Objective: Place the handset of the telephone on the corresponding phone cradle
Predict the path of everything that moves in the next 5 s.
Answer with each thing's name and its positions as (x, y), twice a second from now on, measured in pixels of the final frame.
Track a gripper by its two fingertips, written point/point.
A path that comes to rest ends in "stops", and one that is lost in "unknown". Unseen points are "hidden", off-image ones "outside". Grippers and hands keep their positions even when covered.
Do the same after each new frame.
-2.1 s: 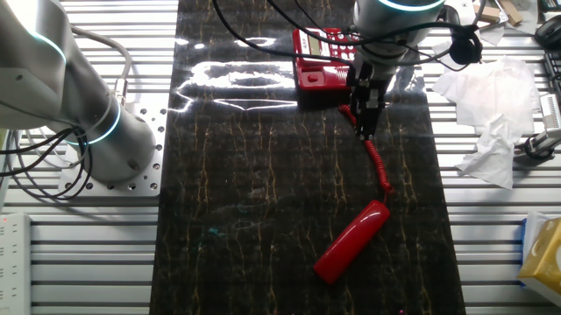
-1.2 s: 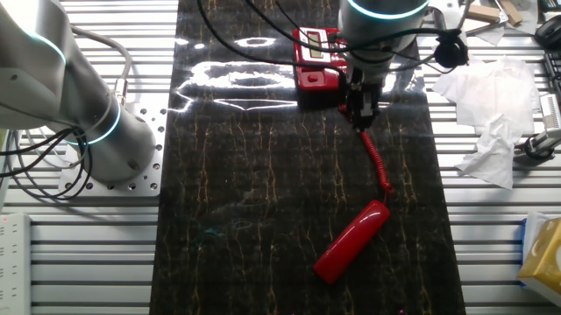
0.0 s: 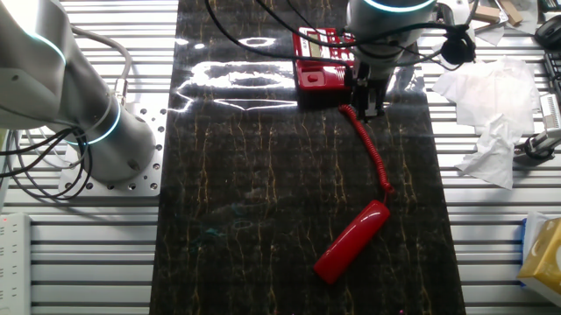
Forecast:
black robot gripper: (368, 120)/(366, 92) (369, 128)/(367, 100) (372, 133)/(370, 105) (379, 138)/(376, 110) (385, 144)/(382, 116) (391, 150)/(387, 122) (398, 152)/(392, 124) (403, 157)/(395, 130) (402, 168)/(393, 141) (401, 180)/(392, 152) (400, 188)/(391, 160)

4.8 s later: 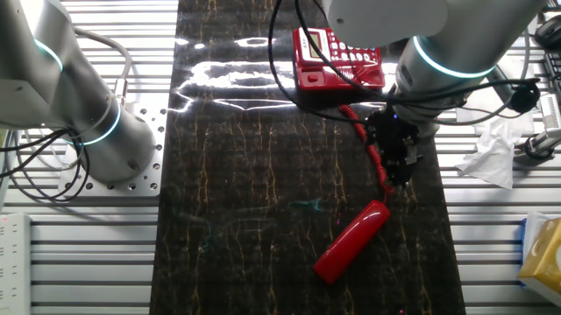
black robot gripper: (401, 186)/(391, 158) (400, 190)/(390, 162) (400, 193)/(390, 164) (400, 191)/(390, 162) (401, 193)/(391, 164) (397, 194)/(388, 165) (394, 193)/(386, 164) (391, 192)/(384, 163) (392, 192)/(384, 163) (392, 193)/(385, 164) (394, 198)/(385, 168)

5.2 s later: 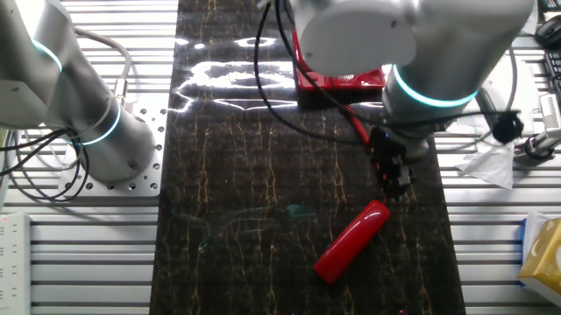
black robot gripper: (394, 200)/(386, 171) (406, 233)/(394, 203) (410, 248)/(396, 218) (411, 251)/(396, 222) (411, 248)/(396, 218) (407, 243)/(393, 214) (401, 244)/(387, 215) (396, 244)/(381, 216) (392, 246)/(376, 217) (388, 249)/(372, 220) (384, 252)/(367, 223)

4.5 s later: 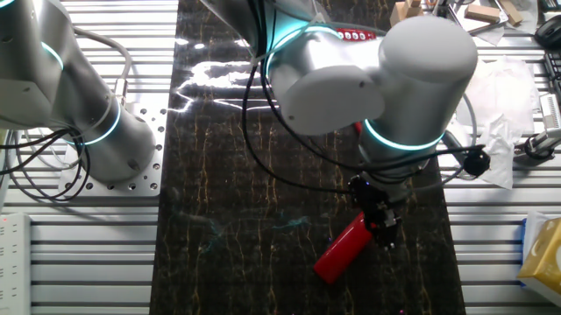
black robot gripper: (388, 249)/(372, 220) (384, 252)/(367, 223) (380, 256)/(362, 226) (374, 258)/(357, 228) (373, 258)/(356, 228) (372, 259)/(354, 228) (372, 262)/(354, 231) (375, 262)/(356, 232) (378, 261)/(359, 231) (380, 257)/(361, 228) (381, 253)/(362, 224)

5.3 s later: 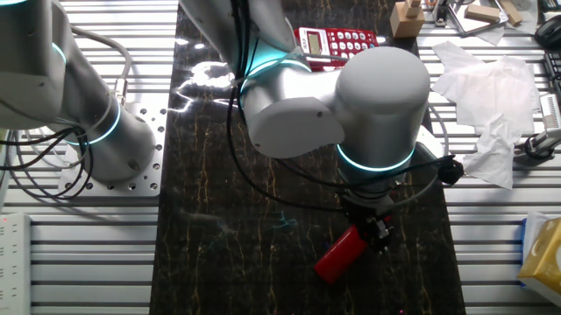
red telephone handset: (354, 242) (354, 243) (354, 243) (352, 242) (352, 242) (352, 242) (352, 242) (349, 242) (346, 238) (349, 235) (352, 231)
black robot gripper: (382, 252)/(363, 223) (382, 253)/(363, 224) (381, 254)/(362, 224) (380, 256)/(360, 225) (380, 258)/(360, 227) (377, 258)/(358, 226) (376, 255)/(358, 225) (374, 254)/(359, 226) (374, 249)/(363, 225) (379, 247)/(369, 222) (384, 245)/(374, 218)

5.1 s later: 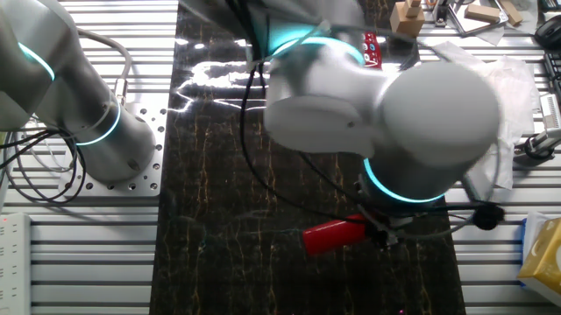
red telephone handset: (352, 230) (359, 206) (364, 183) (368, 166) (373, 158) stops
black robot gripper: (385, 244)/(375, 218) (388, 223)/(381, 196) (391, 202)/(387, 174) (394, 185)/(392, 157) (398, 176)/(396, 149) (398, 176)/(395, 149) (398, 176)/(395, 149) (399, 176)/(395, 149) stops

